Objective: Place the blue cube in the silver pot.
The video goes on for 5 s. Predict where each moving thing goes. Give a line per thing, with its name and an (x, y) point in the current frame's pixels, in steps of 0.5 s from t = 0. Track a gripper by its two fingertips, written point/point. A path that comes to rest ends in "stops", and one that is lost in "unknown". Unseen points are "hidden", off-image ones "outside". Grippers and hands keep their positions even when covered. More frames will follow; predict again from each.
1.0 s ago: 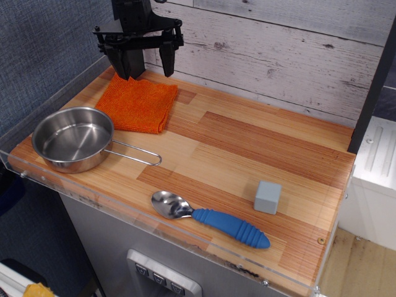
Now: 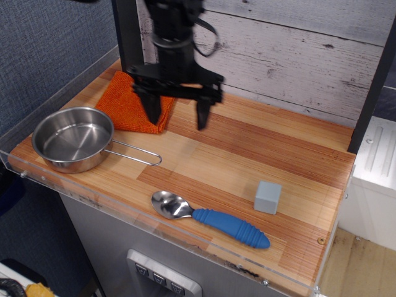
light blue cube: (268, 197) (268, 197) (268, 197) (267, 198) (267, 198) (254, 176) (234, 139) (158, 109) (99, 90) (79, 105) (72, 121)
black robot gripper: (154, 123)/(201, 129) (190, 150)/(240, 157) (218, 181)/(270, 186) (231, 194)/(274, 201) (243, 208)/(278, 216) (237, 192)/(268, 199) (217, 155)/(249, 160) (143, 124)/(175, 127) (86, 106)/(116, 106) (66, 122)/(96, 121) (59, 137)/(88, 137)

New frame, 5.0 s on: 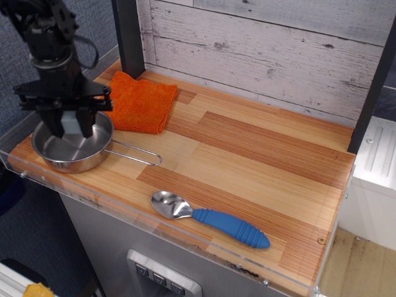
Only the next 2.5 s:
light blue cube: (72, 121) (61, 138) (66, 147) (64, 151) stops
silver pot with wire handle: (75, 140) (75, 140) (75, 140) (67, 144) stops
black robot gripper: (59, 137)/(88, 137) (48, 154)/(77, 154) (53, 161)/(82, 161) (44, 165)/(86, 161) (43, 159)/(89, 156) (47, 111)/(95, 113)

